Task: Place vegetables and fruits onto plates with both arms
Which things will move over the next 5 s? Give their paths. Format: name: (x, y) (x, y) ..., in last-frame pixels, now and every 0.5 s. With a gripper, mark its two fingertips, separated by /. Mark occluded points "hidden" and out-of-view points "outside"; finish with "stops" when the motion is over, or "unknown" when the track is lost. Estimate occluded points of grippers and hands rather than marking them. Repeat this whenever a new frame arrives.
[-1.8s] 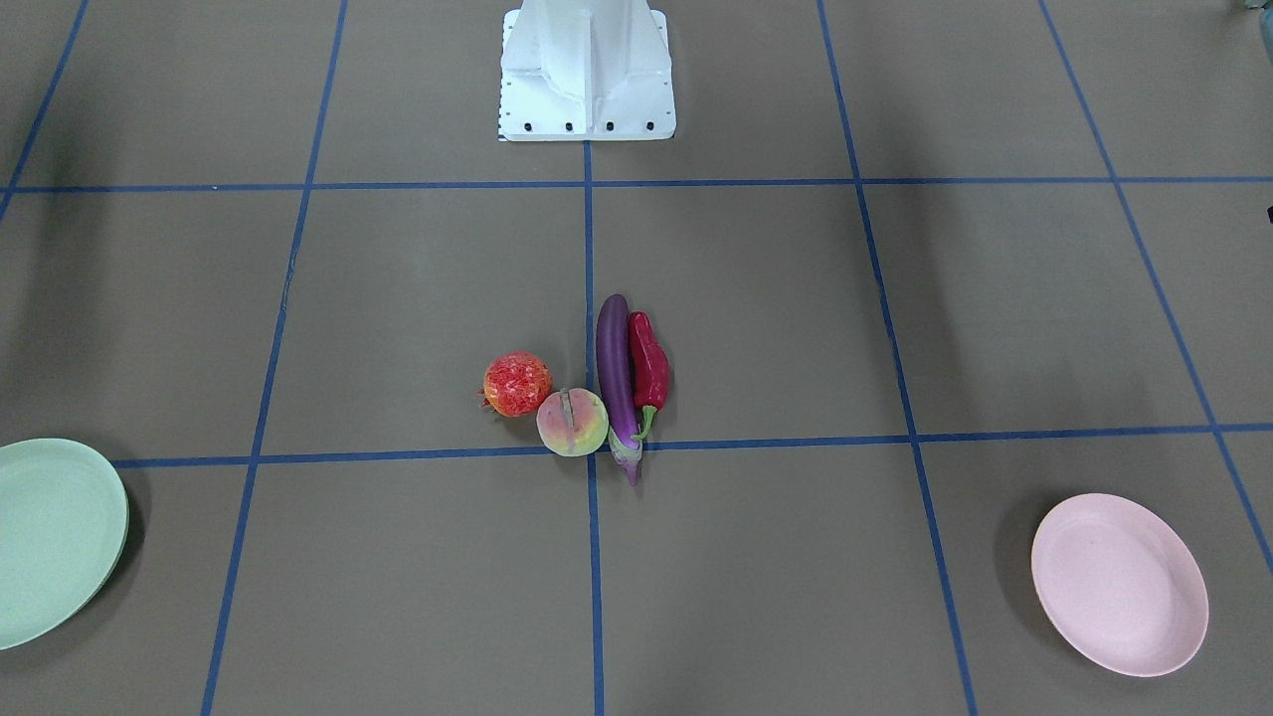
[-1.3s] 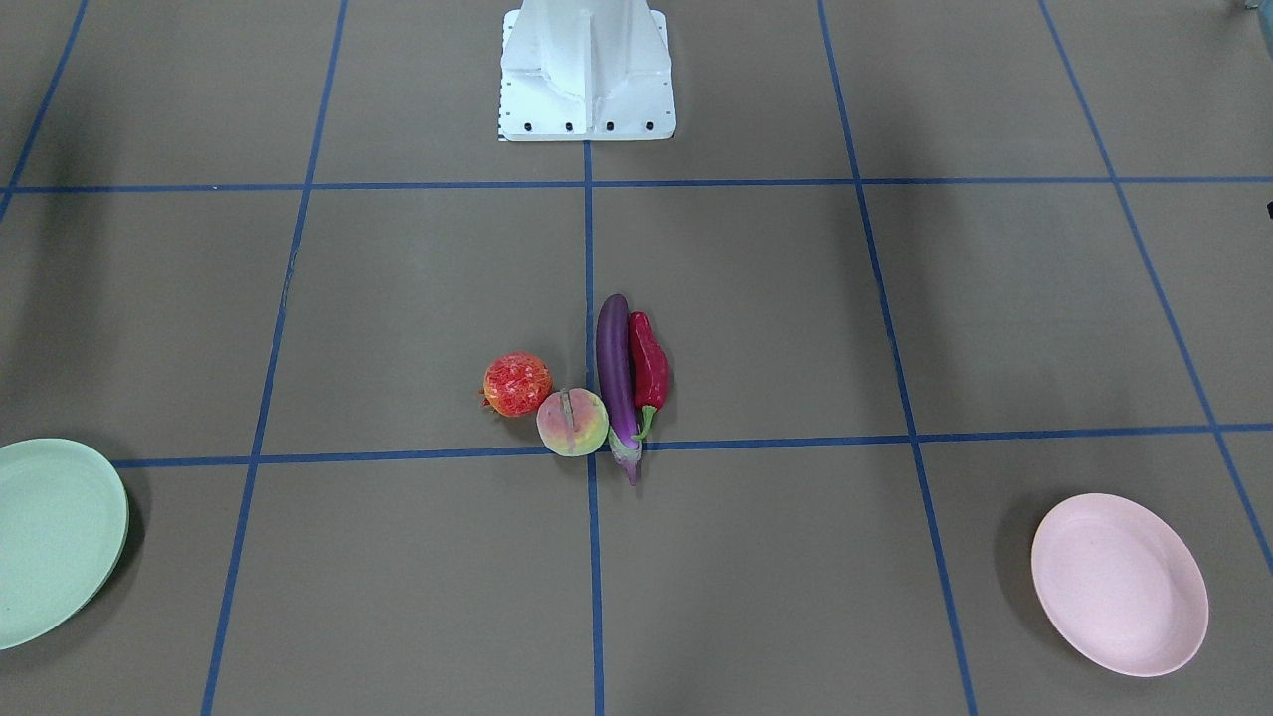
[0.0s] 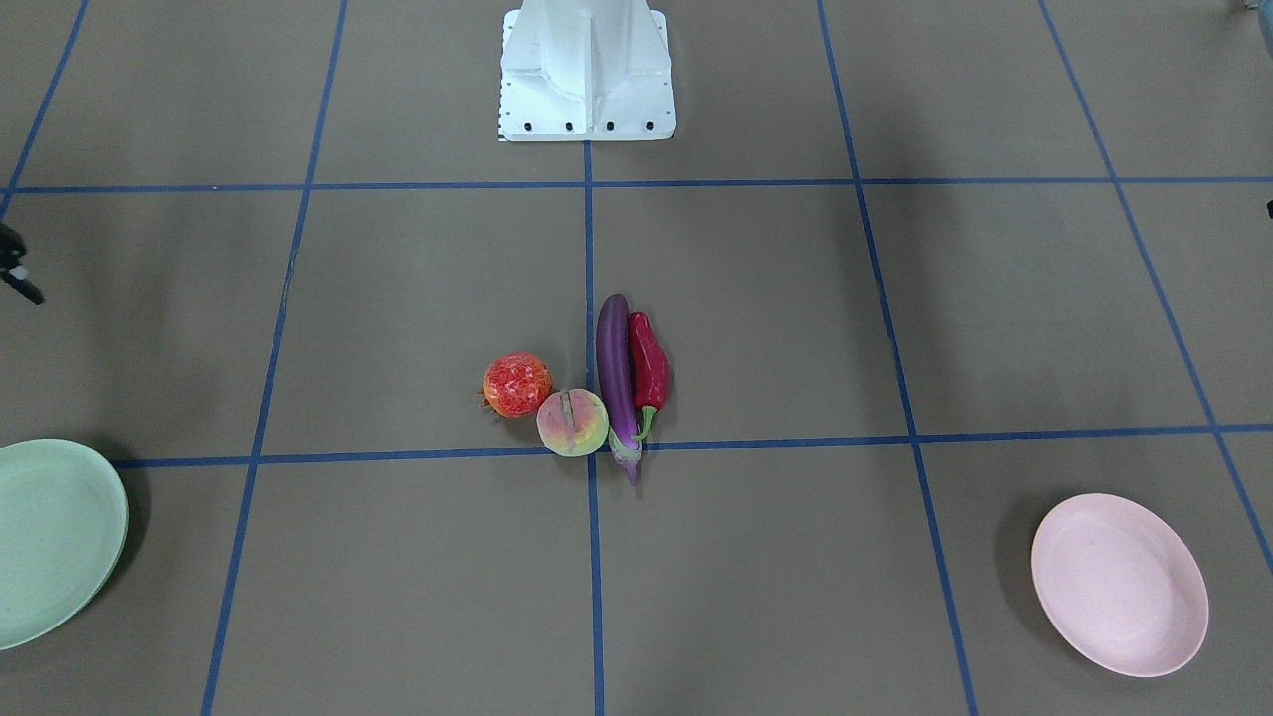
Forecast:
red pomegranate: (517, 384) (517, 384) (517, 384) (517, 384) (517, 384) (520, 383) (469, 401) (392, 430) (214, 473) (36, 517) (24, 559)
robot's right gripper: (153, 310)/(69, 369) (406, 315)/(334, 366) (511, 336)/(442, 374) (550, 360)/(483, 393) (551, 364)/(486, 395) (550, 360)/(486, 391) (538, 370)/(483, 398) (420, 404)/(357, 440) (197, 453)/(119, 487) (72, 485)/outside (84, 498)/outside

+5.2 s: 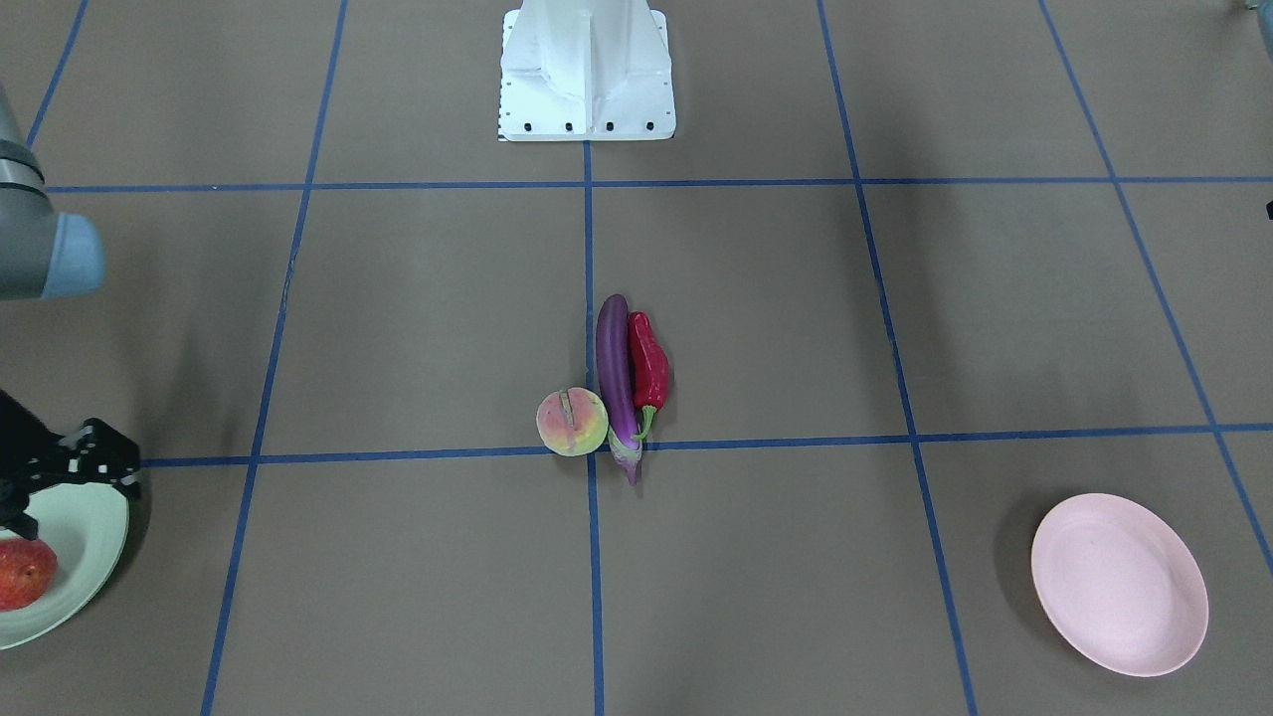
pink-green peach: (573, 422) (573, 422) (573, 422) (573, 422) (573, 422) (572, 422) (571, 422) (546, 431) (509, 445) (471, 459) (214, 469)
robot's right gripper: (137, 494)/(44, 528) (415, 463)/(332, 472) (576, 405)/(497, 398) (605, 396)/(529, 389) (601, 403)/(527, 399) (603, 412)/(530, 409) (603, 420)/(531, 417) (600, 425)/(530, 421) (594, 433)/(527, 434) (507, 457)/(434, 465) (245, 488)/(164, 512)

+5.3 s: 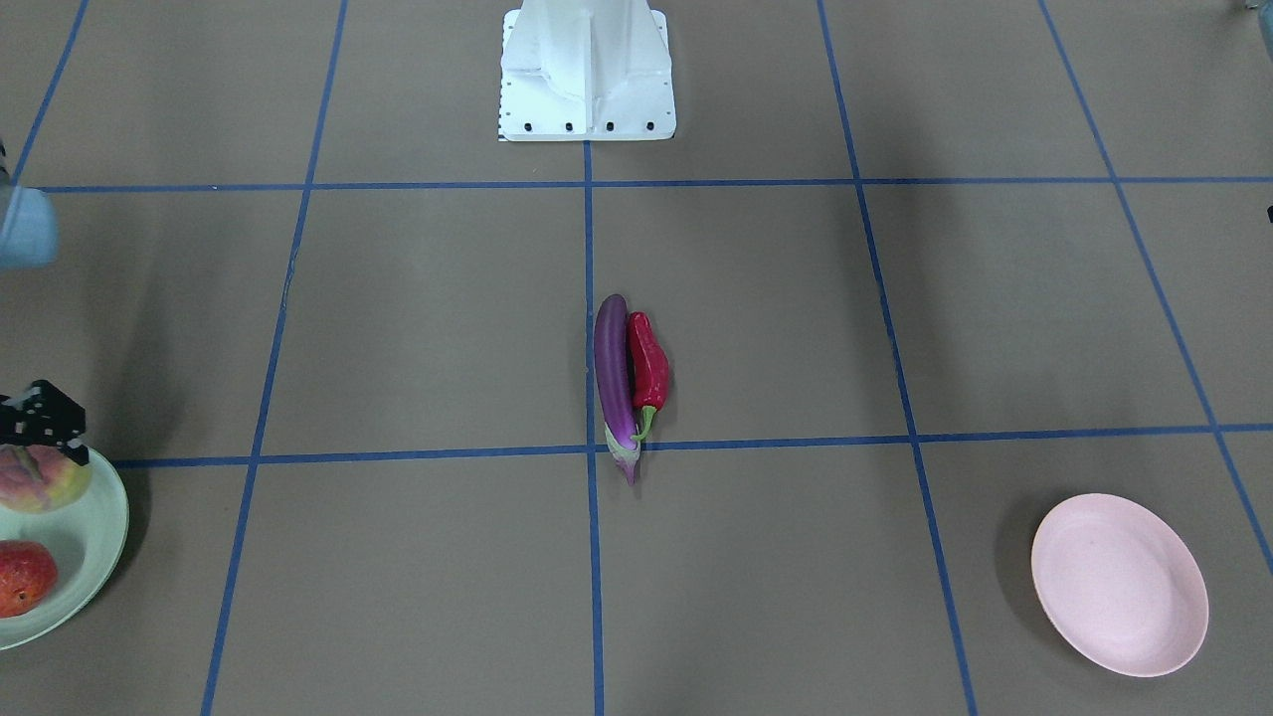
red chili pepper: (648, 370) (648, 370) (648, 370) (648, 370) (648, 370) (648, 370) (648, 370) (648, 370) (648, 370) (648, 370) (692, 401)
robot's left gripper: outside outside outside outside outside/(1249, 289) (1071, 351)/(995, 306) (817, 350)/(746, 318) (711, 379)/(641, 364) (707, 387)/(642, 376) (678, 375)/(622, 366) (662, 377)/(638, 374)
robot's right gripper: (92, 460)/(12, 492) (21, 439)/outside outside outside outside outside outside outside outside outside outside

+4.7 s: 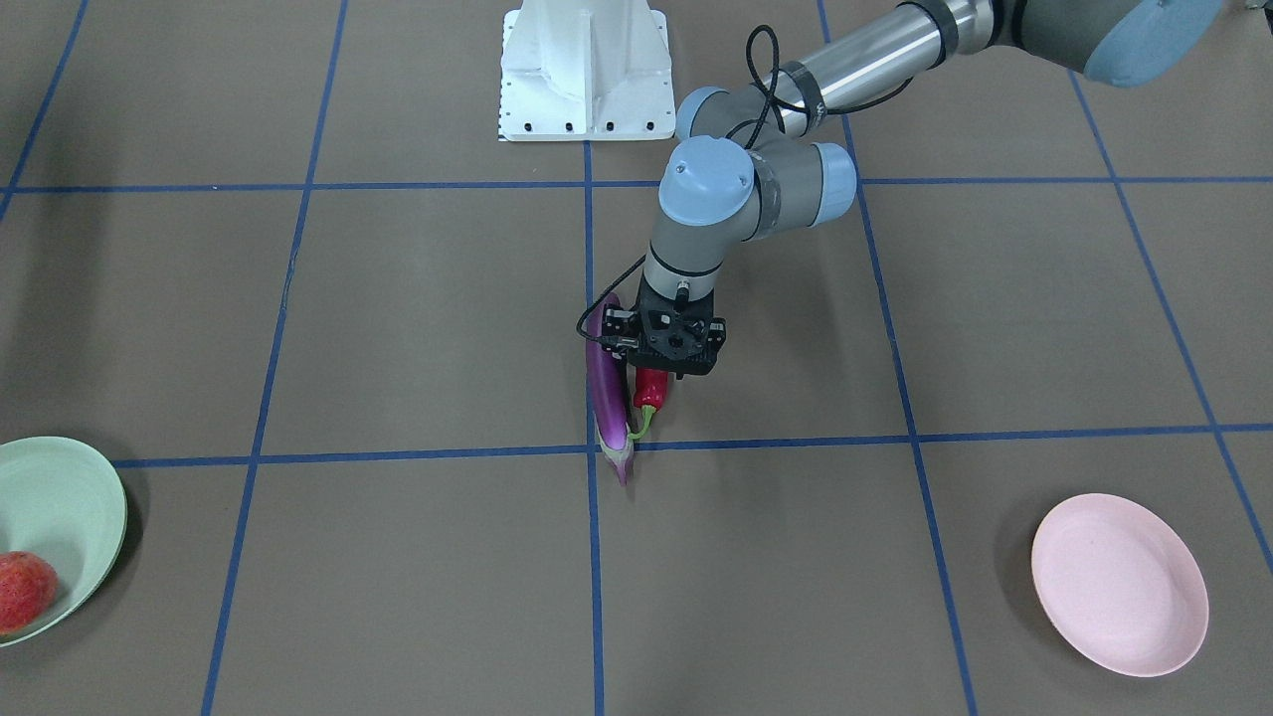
red chili pepper: (648, 370) (714, 417) (780, 464) (876, 508) (988, 551) (1100, 595) stops
purple eggplant: (609, 384) (610, 384) (612, 384) (613, 384) (613, 384) (613, 384) (613, 384) (613, 384) (614, 385) (619, 390) (652, 432)
robot's left gripper: (675, 374)/(620, 365) (666, 384)/(642, 380) (745, 448)/(719, 441) (976, 557)/(946, 545) (1137, 615)/(1096, 597) (1167, 621)/(1070, 582) (969, 559)/(883, 535) (727, 458)/(653, 449) (639, 399)/(571, 397) (634, 397)/(588, 397) (671, 444)/(642, 440)

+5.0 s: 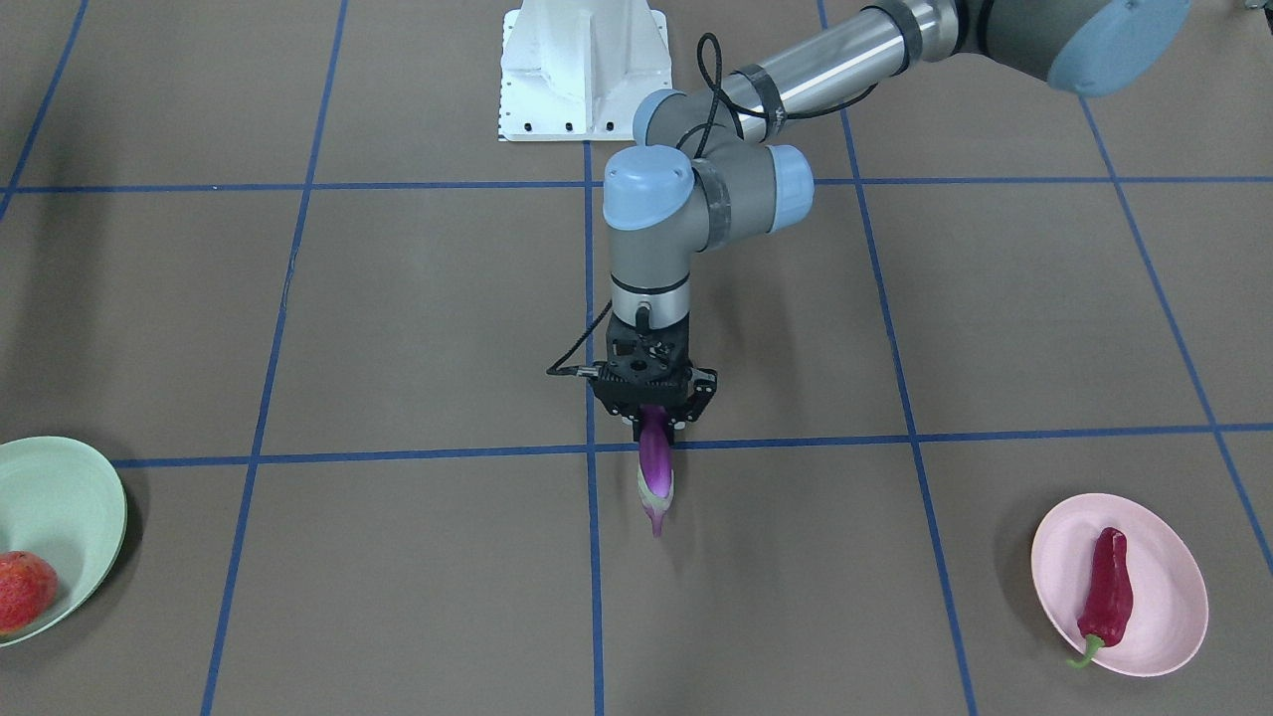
red chili pepper: (1106, 591) (1106, 591) (1106, 591) (1099, 588) (1087, 584) stops
purple eggplant: (652, 432) (885, 539) (1104, 609) (1164, 621) (1143, 604) (1130, 593) stops
robot's left gripper: (671, 444)/(642, 440) (894, 549)/(860, 537) (1164, 642)/(1124, 626) (1217, 645)/(1174, 629) (1223, 639)/(1129, 601) (1237, 626)/(1132, 580) outside/(1242, 410) outside outside stops

